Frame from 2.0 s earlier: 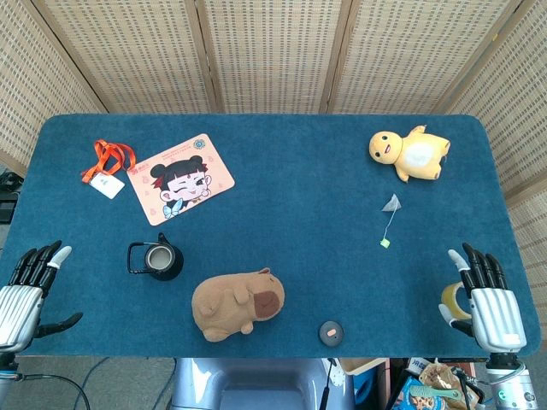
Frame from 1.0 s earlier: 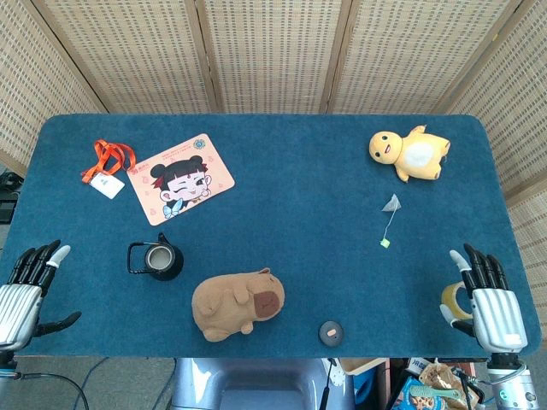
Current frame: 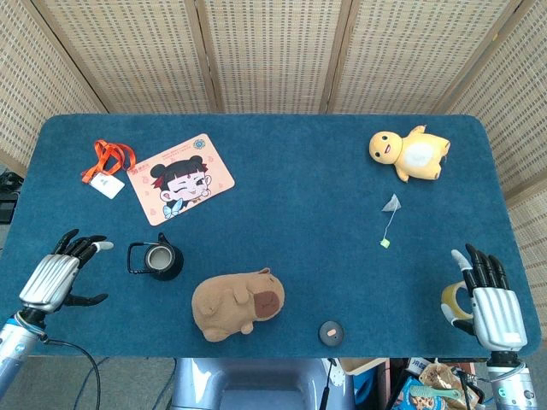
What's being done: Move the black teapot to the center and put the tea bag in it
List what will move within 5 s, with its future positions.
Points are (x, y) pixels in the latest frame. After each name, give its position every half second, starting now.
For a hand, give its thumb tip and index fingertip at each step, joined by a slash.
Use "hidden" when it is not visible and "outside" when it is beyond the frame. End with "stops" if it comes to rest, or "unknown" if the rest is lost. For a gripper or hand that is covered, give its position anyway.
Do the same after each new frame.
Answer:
black teapot: (160, 260) (160, 260) (160, 260) (160, 260) (160, 262) (161, 267) (163, 270) stops
left robot hand: (108, 296)/(113, 245) (128, 283)/(128, 238) (135, 279)/(134, 237) (139, 277)/(137, 239) (138, 285)/(137, 246) (134, 301)/(135, 261) (124, 305)/(134, 262) (124, 296)/(137, 253) (134, 294)/(148, 250) (140, 298)/(155, 253) (146, 296)/(161, 250)
right robot hand: (443, 305)/(453, 251) (443, 305)/(454, 251) (444, 305)/(454, 251) (444, 305)/(454, 251) (446, 306)/(456, 253) (447, 307)/(458, 254) (447, 307)/(459, 253) (450, 307)/(462, 253) (454, 308)/(467, 254) (458, 310)/(472, 256) (461, 311)/(476, 258)

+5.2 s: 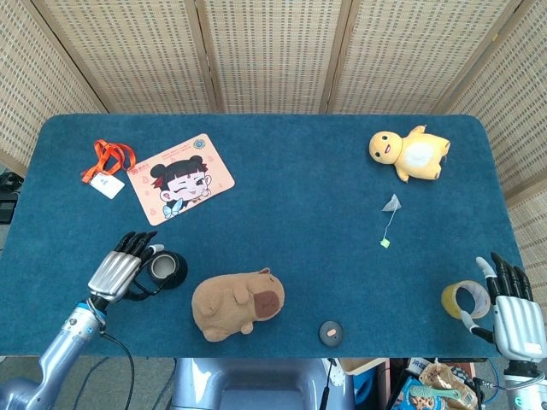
black teapot: (164, 271) (166, 268) (168, 267) (169, 266) (170, 267) (172, 269) (165, 262) (183, 238) (215, 222) (257, 220) (293, 230)
left robot hand: (149, 293)/(163, 248) (153, 284)/(167, 241) (158, 275)/(169, 243) (161, 271)/(170, 255) (161, 268)/(169, 255) (159, 264)/(167, 248) (161, 244)/(167, 231) (178, 221)/(185, 209) (217, 204)/(222, 196) (265, 199)/(270, 195) (301, 208)/(305, 204)

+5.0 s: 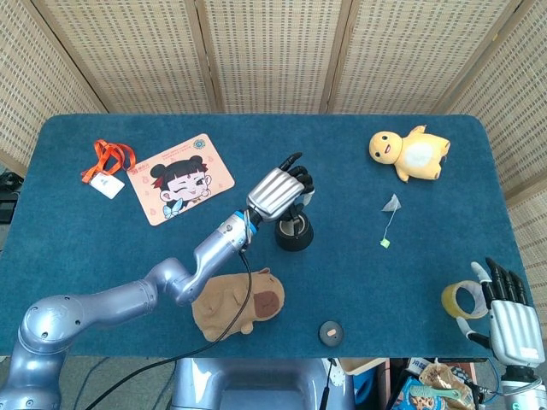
black teapot: (293, 230) (301, 239) (304, 252) (307, 247) (308, 252) (304, 249) (298, 242) (294, 238) (293, 236) stops
left robot hand: (301, 208)/(305, 204) (313, 218)/(317, 216) (318, 230)/(322, 227) (319, 231)/(322, 228) (318, 233)/(322, 229) (314, 231)/(318, 228) (309, 226)/(316, 220) (304, 221)/(318, 209) (301, 218)/(322, 194) (298, 212)/(322, 179) (271, 207)/(294, 170)
right robot hand: (458, 319)/(473, 263) (461, 321)/(476, 267) (464, 323)/(479, 269) (465, 324)/(481, 269) (465, 324)/(481, 270) (466, 324)/(482, 270) (466, 324)/(483, 270) (467, 325)/(483, 270) (467, 325)/(483, 271) (467, 324)/(484, 269) (463, 316)/(477, 261)

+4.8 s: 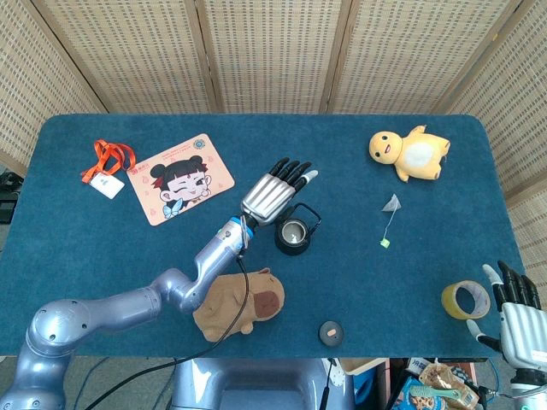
left robot hand: (293, 208)/(317, 173) (232, 211)/(251, 171) (151, 236)/(163, 194) (101, 269)/(109, 225) (89, 273)/(95, 229) (86, 274)/(92, 228) (90, 273)/(98, 227) (90, 274)/(99, 228) (87, 276)/(95, 231) (84, 278)/(90, 232) (83, 279)/(89, 234)
right robot hand: (468, 321)/(484, 266) (455, 308)/(465, 254) (436, 296)/(441, 241) (415, 285)/(416, 232) (390, 269)/(383, 228) (378, 256)/(371, 228) (382, 250)/(377, 231) (386, 248)/(381, 234) (384, 248)/(380, 234) stops

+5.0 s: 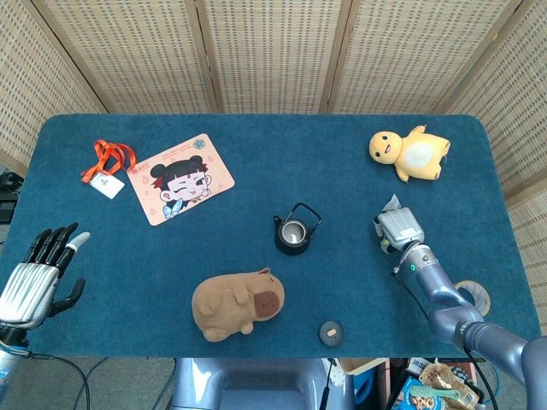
tea bag with string and tag: (391, 214) (391, 214) (391, 214) (391, 214) (391, 214) (391, 214) (391, 214) (391, 213) hidden (330, 231) (348, 231)
right robot hand: (382, 245)/(380, 237) (384, 246)/(382, 239) (384, 246)/(382, 240) (384, 246)/(383, 241) (384, 246)/(383, 242) (385, 245)/(385, 243) (386, 245)/(386, 242) (381, 239)/(382, 236) (365, 225)/(366, 223) (352, 218)/(355, 215) (342, 214)/(344, 211)

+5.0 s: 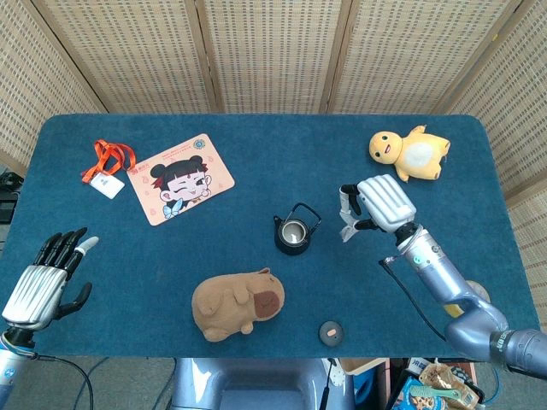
tea bag with string and tag: (348, 231) (320, 225) (294, 228) (302, 230) (293, 232) (292, 233) stops
left robot hand: (90, 284)/(97, 238) (90, 284)/(98, 239) (87, 285)/(94, 242) (84, 287)/(90, 244) (84, 289)/(90, 245) (86, 290)/(93, 246) (87, 289)/(94, 245) (89, 288)/(96, 244) (85, 287)/(93, 243) (83, 285)/(89, 241) (80, 287)/(87, 243)
right robot hand: (342, 214)/(344, 211) (326, 210)/(328, 208) (309, 211)/(311, 208) (301, 222)/(303, 219) (298, 233)/(300, 230) (306, 249)/(307, 246) (311, 258)/(311, 251) (309, 256)/(305, 237) (308, 246)/(303, 226) (308, 243)/(300, 229) (300, 247)/(292, 235)

